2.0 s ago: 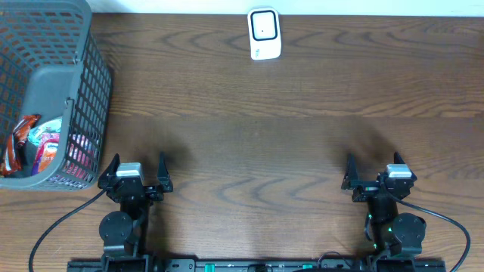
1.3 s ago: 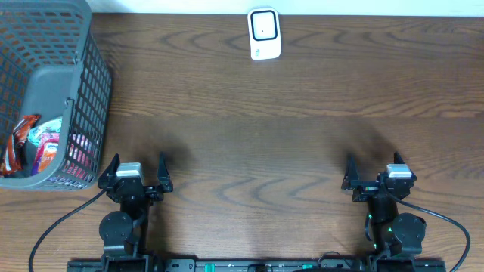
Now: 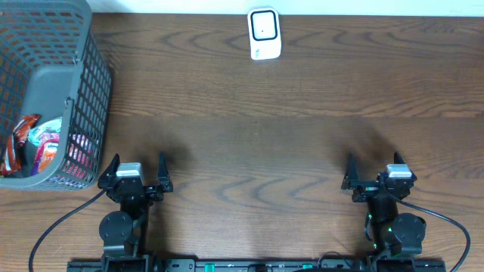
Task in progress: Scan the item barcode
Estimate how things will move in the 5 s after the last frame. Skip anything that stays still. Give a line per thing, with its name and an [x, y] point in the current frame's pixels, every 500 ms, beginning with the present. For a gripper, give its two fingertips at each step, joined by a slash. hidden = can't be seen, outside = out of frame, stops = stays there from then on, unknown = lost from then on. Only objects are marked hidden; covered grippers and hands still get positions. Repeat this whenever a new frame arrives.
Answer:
left gripper: [116, 153]/[162, 152] [116, 153]/[162, 152] [116, 153]/[162, 152] [116, 153]/[162, 152] [116, 153]/[162, 152] [116, 153]/[162, 152] [117, 153]/[162, 152] [117, 153]/[162, 151] [128, 151]/[169, 157] [154, 145]/[185, 172] [129, 98]/[175, 127]

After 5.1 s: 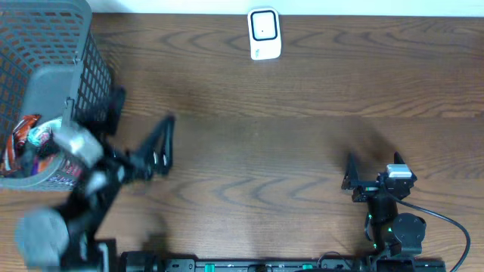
small orange tissue pack: [48, 156] [48, 156] [48, 156] [48, 156] hidden hidden [50, 139] hidden [259, 80] [275, 113] [286, 126]
left gripper: [121, 87]/[172, 115] [21, 12]/[53, 50] [2, 66]/[20, 86] [35, 112]/[48, 134] [42, 138]/[55, 151] [41, 138]/[54, 151] [40, 127]/[53, 143] outside [257, 68]/[258, 92] [278, 103]/[274, 118] [272, 57]/[271, 81]

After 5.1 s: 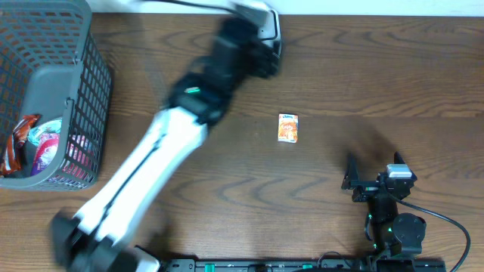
pink and purple package: [60, 156] [60, 156] [60, 156] [60, 156] [60, 156] [60, 156] [60, 156] [60, 156] [61, 156] [61, 157] [46, 142]
left gripper: [271, 48]/[271, 74] [38, 39]/[57, 74] [27, 89]/[44, 114] [42, 115]/[55, 134] [47, 127]/[58, 143] [46, 133]/[58, 148] [45, 125]/[58, 140] [45, 113]/[60, 128] [48, 115]/[62, 130] [52, 132]/[62, 143] [40, 120]/[50, 129]

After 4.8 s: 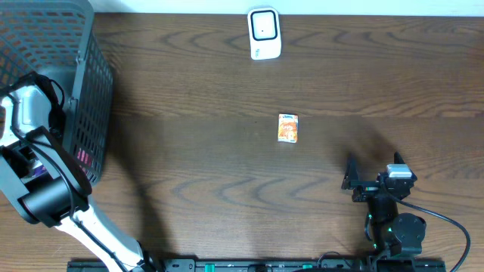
pink and purple package: [60, 156] [26, 119] [39, 21] [115, 52] [191, 83] [267, 113] stops
left gripper: [52, 137]/[60, 145] [23, 94]/[33, 106] [39, 23]/[51, 42] [116, 46]/[123, 63] [194, 69]/[195, 85] [271, 92]/[266, 106] [210, 46]/[210, 77] [186, 40]/[187, 73] [91, 33]/[102, 65] [18, 44]/[35, 72] [32, 81]/[42, 104]

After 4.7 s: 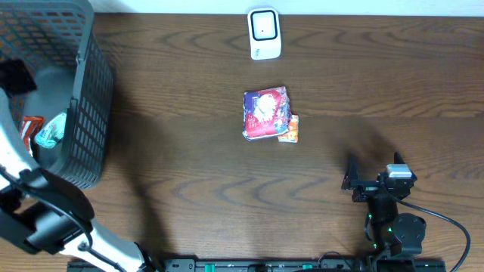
pink and purple package: [267, 113] [267, 113] [267, 113] [267, 113] [267, 113] [267, 113] [260, 111] [251, 108] [240, 105] [228, 101] [228, 101]
teal packet: [51, 130] [51, 132] [52, 136] [52, 133] [37, 30] [204, 57] [254, 82] [264, 97] [270, 109] [263, 109] [265, 108]
left gripper: [23, 65]/[35, 89] [38, 91]/[46, 114] [50, 119]/[55, 135] [50, 119]/[54, 131] [32, 33]/[39, 45] [205, 58]/[203, 69] [257, 80]/[253, 91] [267, 93]/[263, 105] [273, 102]/[270, 116] [266, 96]/[264, 114] [276, 103]/[275, 127]

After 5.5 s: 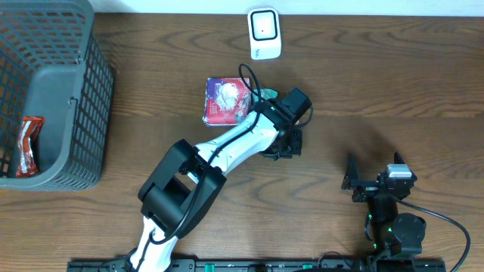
left gripper: [287, 130]/[284, 153] [290, 120]/[287, 144] [288, 97]/[285, 121] [250, 52]/[247, 80] [149, 14]/[154, 47] [26, 9]/[57, 45] outside [2, 99]/[16, 119] [14, 108]/[29, 126] [25, 118]/[42, 133] [28, 133]/[45, 144]

